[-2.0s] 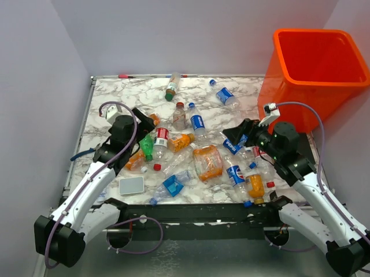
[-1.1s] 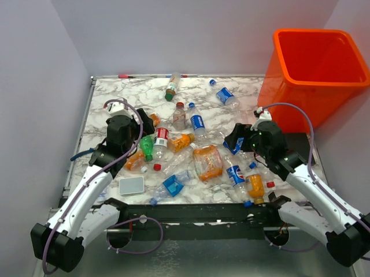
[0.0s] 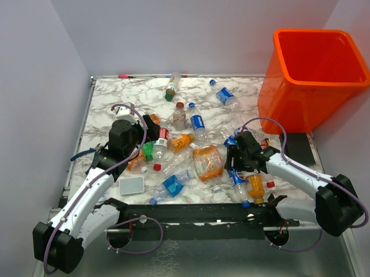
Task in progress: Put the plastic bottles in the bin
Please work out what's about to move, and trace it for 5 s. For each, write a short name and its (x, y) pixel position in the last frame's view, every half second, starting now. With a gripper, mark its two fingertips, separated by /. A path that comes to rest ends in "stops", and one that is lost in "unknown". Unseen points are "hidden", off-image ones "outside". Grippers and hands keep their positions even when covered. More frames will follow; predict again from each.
clear bottle with blue label: (237, 179) (226, 158) (213, 129) (204, 122) (202, 124) (203, 129) (202, 127) (190, 115) (168, 106) (167, 103) (185, 97)
robot's left gripper: (140, 128)/(159, 126) (141, 127)/(160, 124) (178, 124)/(188, 130) (195, 136)/(202, 146) (202, 139)/(210, 149) (205, 125)/(212, 133) (210, 129)/(212, 132) (191, 110)/(194, 112) (171, 100)/(170, 99) (170, 99)/(169, 97) (168, 104)/(173, 97)
robot's right gripper: (226, 167)/(240, 168) (226, 153)/(234, 154) (211, 119)/(216, 118) (203, 111)/(205, 111) (203, 113)/(204, 111) (202, 120)/(204, 117) (201, 124)/(205, 117) (220, 133)/(226, 122) (208, 129)/(210, 124) (197, 119)/(198, 115) (203, 114)/(204, 113)

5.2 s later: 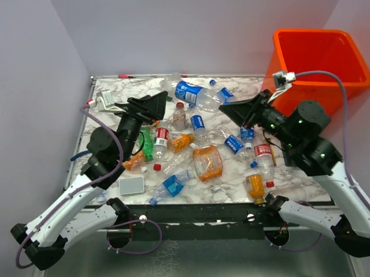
clear bottle with blue label: (193, 94) (199, 128) (201, 127) (203, 127) (204, 126) (204, 125) (210, 124) (262, 83) hidden hidden hidden
robot's left gripper: (151, 95)/(167, 92) (185, 111)/(196, 135) (195, 123)/(200, 148) (204, 131)/(207, 141) (216, 135)/(219, 142) (216, 135)/(219, 142) (214, 133)/(221, 148) (180, 118)/(197, 134) (161, 120)/(182, 130) (158, 120)/(180, 127) (158, 122)/(180, 129)
robot's right gripper: (220, 106)/(223, 104) (221, 125)/(225, 123) (215, 129)/(219, 127) (219, 130)/(229, 120) (213, 112)/(222, 102) (204, 101)/(213, 92) (202, 102)/(205, 99) (298, 42)/(307, 44) (327, 8)/(336, 13) (321, 38)/(328, 43) (303, 34)/(324, 47)

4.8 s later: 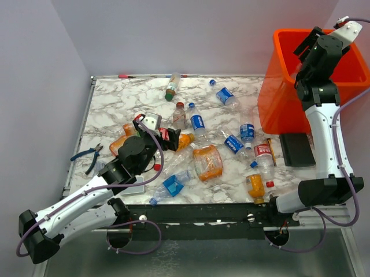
robot's left gripper: (158, 122)/(180, 129) (158, 123)/(180, 129) (152, 123)/(174, 127) (159, 140)/(180, 143) (164, 158)/(184, 163) (180, 159)/(200, 164) (184, 162)/(203, 167) (183, 160)/(201, 164) (187, 139)/(206, 145) (193, 140)/(209, 146) (200, 145)/(209, 151)
robot's right gripper: (308, 42)/(325, 52) (270, 19)/(294, 25) (203, 122)/(221, 116) (211, 140)/(229, 138) (213, 153)/(230, 152) (209, 167)/(225, 168) (209, 170)/(221, 174) (215, 168)/(221, 170) (217, 158)/(223, 158) (219, 160)/(224, 159) (220, 165)/(225, 162)

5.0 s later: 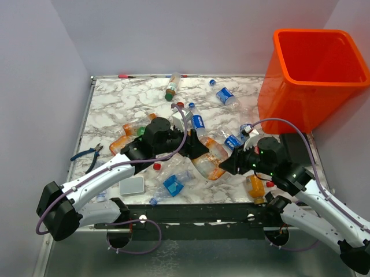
large crushed orange-label bottle: (210, 159) (209, 160) (208, 161) (200, 144) (178, 124) (176, 123) (184, 118) (211, 96) (269, 63) (306, 42) hidden
robot's left gripper: (200, 145)/(209, 150) (203, 145)/(214, 154) (209, 150)/(214, 157) (200, 133)/(206, 141) (166, 117)/(167, 119) (165, 116)/(163, 119) (166, 117)/(164, 118) (152, 116)/(157, 116) (132, 120)/(152, 114) (133, 127)/(154, 122) (132, 129)/(155, 125)
robot's right gripper: (220, 164)/(226, 162) (219, 165)/(225, 162) (218, 164)/(224, 159) (224, 142)/(235, 131) (226, 120)/(230, 115) (211, 106)/(211, 105) (205, 105)/(205, 105) (233, 85)/(235, 84) (307, 49)/(316, 52) (351, 19)/(359, 25) (346, 43)/(352, 49)

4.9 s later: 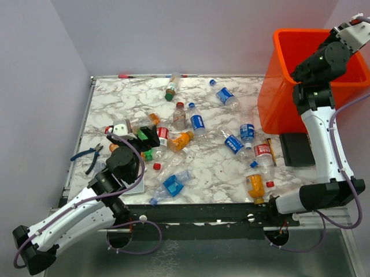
Pepsi bottle with blue cap: (235, 147) (235, 147) (235, 147) (235, 147) (235, 147) (235, 147) (233, 148) (231, 150) (230, 140) (221, 142) (219, 148)
robot's left gripper: (132, 129)/(154, 125) (133, 129)/(155, 126) (135, 130)/(157, 127) (143, 135)/(165, 135) (152, 146)/(173, 148) (154, 143)/(175, 146) (154, 141)/(175, 145) (154, 142)/(175, 145) (154, 140)/(175, 144) (163, 124)/(183, 137) (171, 121)/(184, 144)
robot's right gripper: (348, 35)/(355, 41) (331, 53)/(340, 61) (312, 29)/(335, 45) (212, 123)/(228, 120) (220, 149)/(236, 152) (225, 139)/(244, 142) (224, 145)/(241, 146) (223, 152)/(239, 153) (225, 146)/(235, 146) (216, 147)/(222, 144) (217, 158)/(221, 154)

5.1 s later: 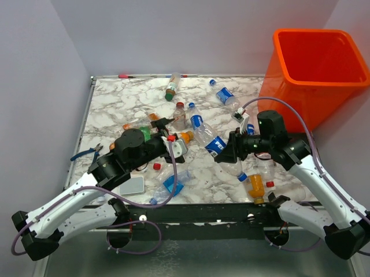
Pepsi bottle with blue cap: (219, 149) (215, 146) (215, 148) (216, 147) (218, 145) (217, 144) (213, 143) (217, 145) (218, 142) hidden hidden
robot's left gripper: (176, 120)/(186, 144) (196, 128)/(192, 149) (207, 126)/(200, 144) (207, 131)/(202, 140) (207, 128)/(204, 139) (202, 141)/(203, 154) (207, 146)/(213, 157) (212, 151)/(218, 160) (206, 143)/(219, 160) (166, 129)/(186, 141) (156, 129)/(178, 139)
robot's right gripper: (216, 159)/(220, 155) (212, 155)/(216, 152) (210, 157)/(214, 154) (210, 158)/(216, 153) (210, 157)/(219, 149) (225, 133)/(236, 122) (241, 127)/(253, 115) (228, 118)/(239, 109) (227, 113)/(230, 110) (302, 51)/(310, 51) (336, 16)/(344, 21)

